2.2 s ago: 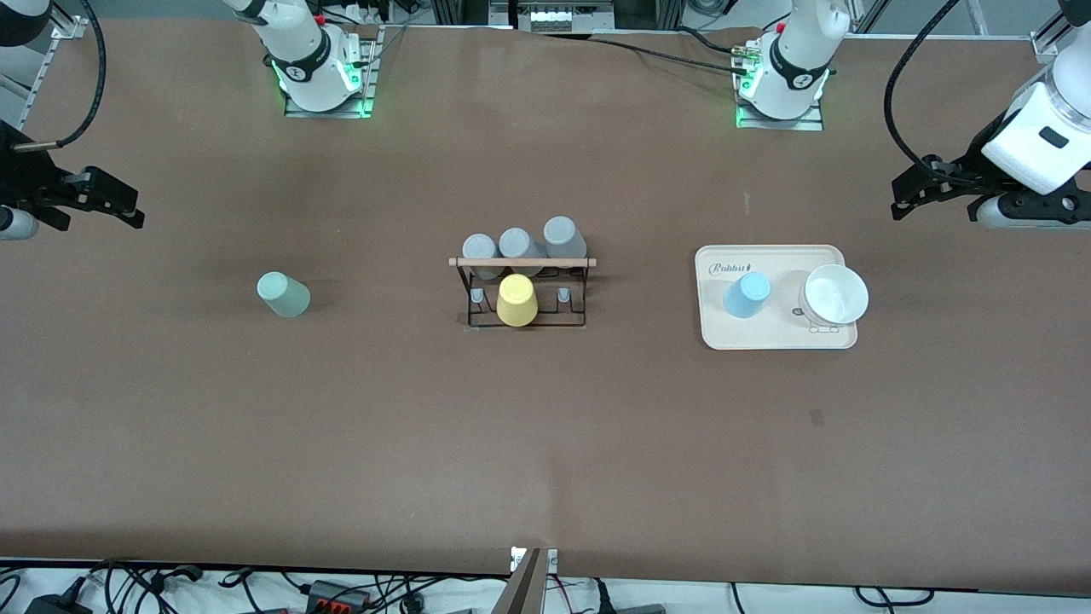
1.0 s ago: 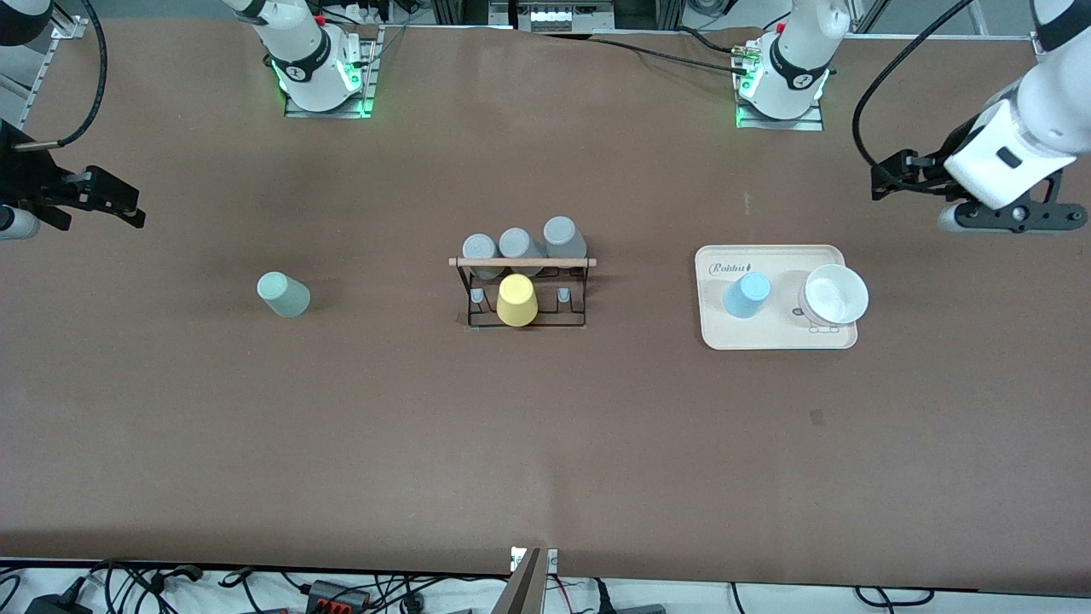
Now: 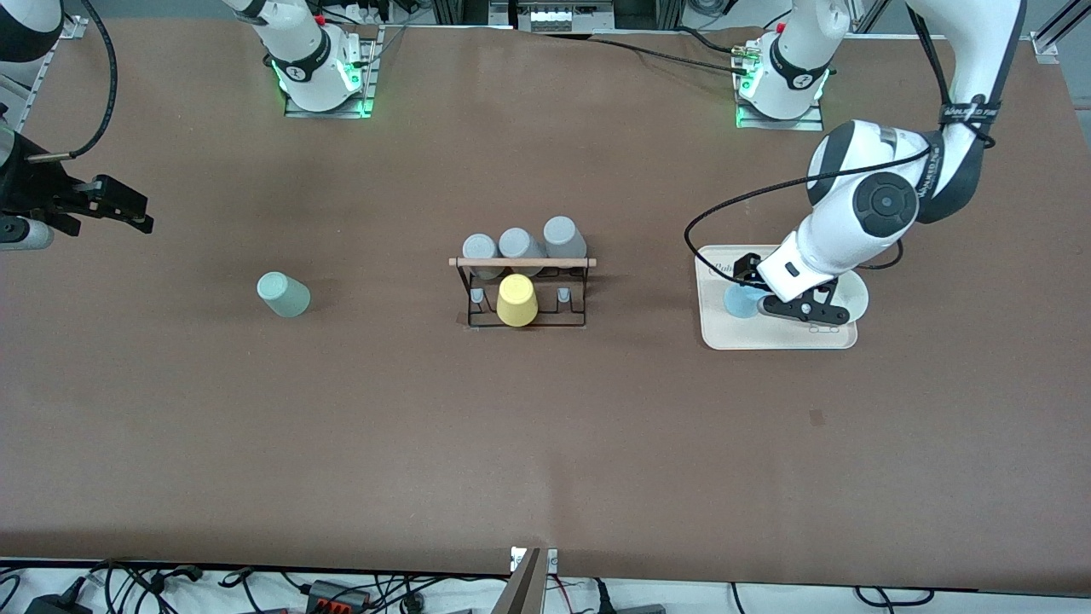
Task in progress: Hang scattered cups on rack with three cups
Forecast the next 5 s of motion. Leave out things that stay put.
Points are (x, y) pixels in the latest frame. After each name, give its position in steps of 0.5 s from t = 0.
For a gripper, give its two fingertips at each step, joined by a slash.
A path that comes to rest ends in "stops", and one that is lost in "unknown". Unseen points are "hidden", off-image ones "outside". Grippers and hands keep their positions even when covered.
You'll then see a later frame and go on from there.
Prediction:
light blue cup: (747, 295) (747, 295) (747, 295) (748, 301) (753, 311) (730, 304) (635, 297) (594, 297) (560, 296) stops
robot's left gripper: (743, 281)/(793, 289) (735, 276)/(781, 283) (728, 285)/(773, 292) (731, 291)/(762, 295) (744, 299)/(777, 304) (743, 287)/(782, 294) (606, 274)/(645, 278) (555, 286)/(592, 288) (542, 282)/(579, 284) stops
robot's right gripper: (80, 229)/(147, 227) (85, 234)/(152, 232) (91, 235)/(157, 232) (89, 237)/(156, 234) (92, 239)/(158, 236) (91, 242)/(158, 239) (90, 243)/(157, 240) (94, 246)/(160, 243) (94, 249)/(160, 247) (94, 250)/(160, 247) (107, 257)/(171, 254)

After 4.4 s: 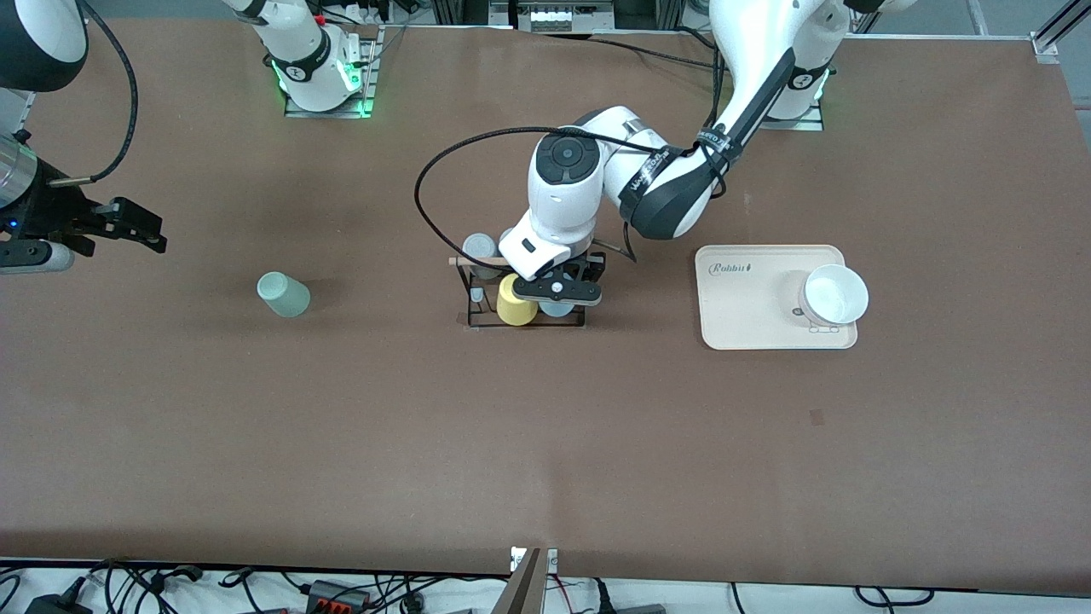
mint green cup: (283, 293) (283, 293) (283, 293) (283, 293) (283, 293) (283, 293) (283, 293) (283, 293) (283, 293) (280, 301) (305, 307)
robot's left gripper: (538, 281)/(574, 284) (542, 286)/(576, 289) (535, 284)/(581, 292) (567, 283)/(620, 292) (715, 275)/(779, 286) (848, 226)/(918, 232) (853, 229)/(920, 239) (888, 219)/(954, 225) stops
robot's right gripper: (94, 250)/(160, 247) (102, 254)/(167, 251) (137, 274)/(197, 271) (180, 301)/(233, 299) (220, 295)/(269, 297) (243, 293)/(288, 296) (250, 295)/(294, 297) (252, 290)/(296, 293) (253, 285)/(295, 287) (261, 287)/(291, 289) (262, 297)/(297, 296)

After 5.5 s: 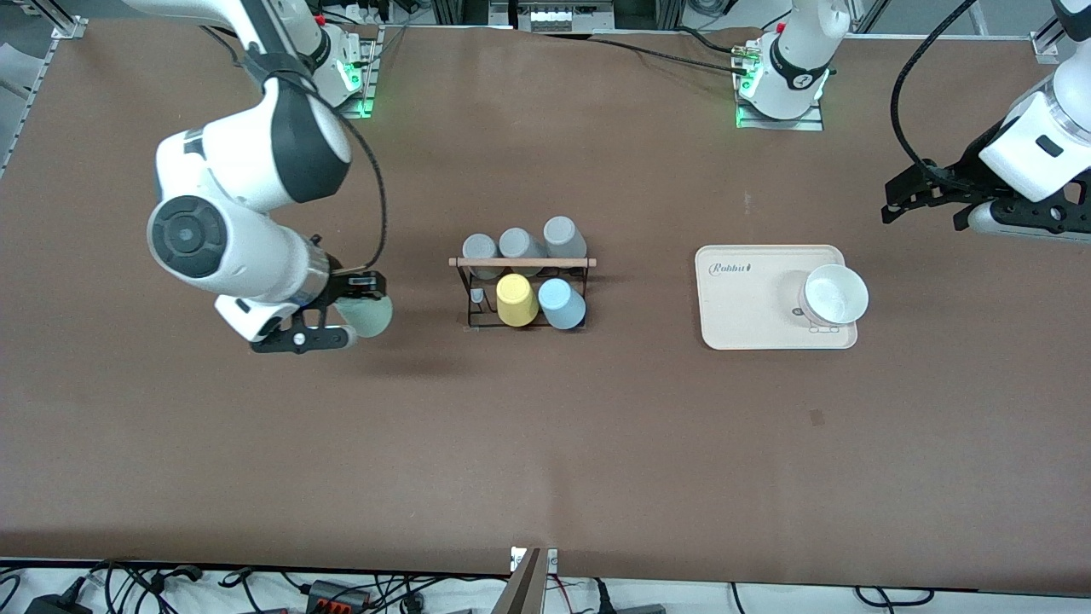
mint green cup: (363, 310) (428, 309) (455, 304) (464, 304) (473, 302) stops
robot's right gripper: (335, 296)/(373, 294) (401, 291)/(439, 288) (428, 285)/(465, 282) (439, 284)/(475, 281) (445, 281)/(481, 278) (448, 281)/(483, 278) (449, 285)/(484, 282) (453, 289)/(487, 287) (443, 290)/(494, 290) (373, 305)/(429, 311) (231, 313)/(292, 322)

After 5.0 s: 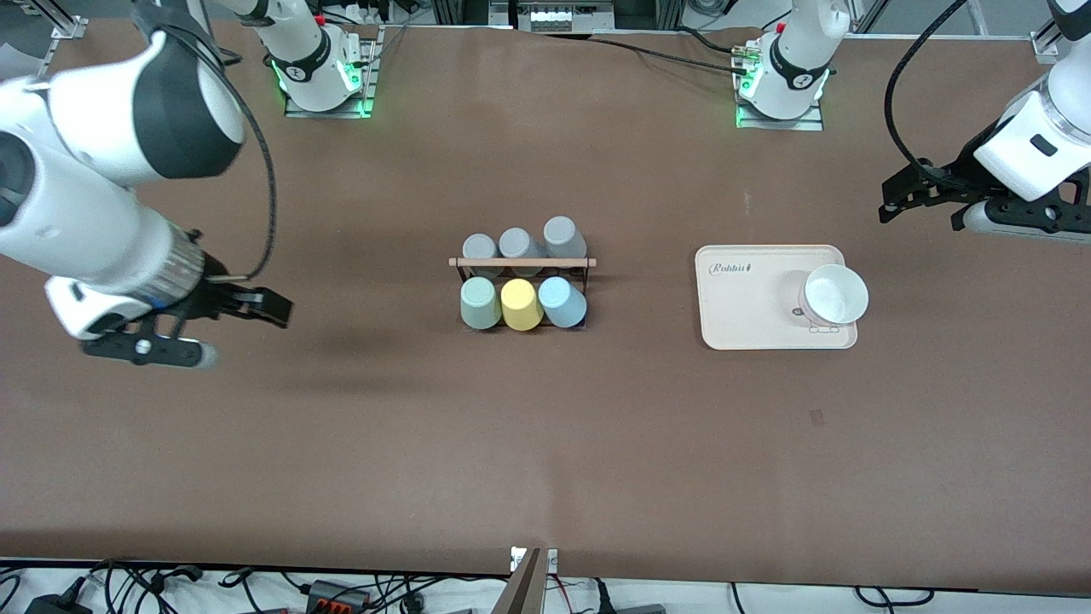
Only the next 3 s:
robot's right gripper: (220, 313)/(283, 321) (74, 301)/(145, 306) (57, 282)/(130, 283) (94, 246)/(159, 247) (89, 233)/(155, 233) stops

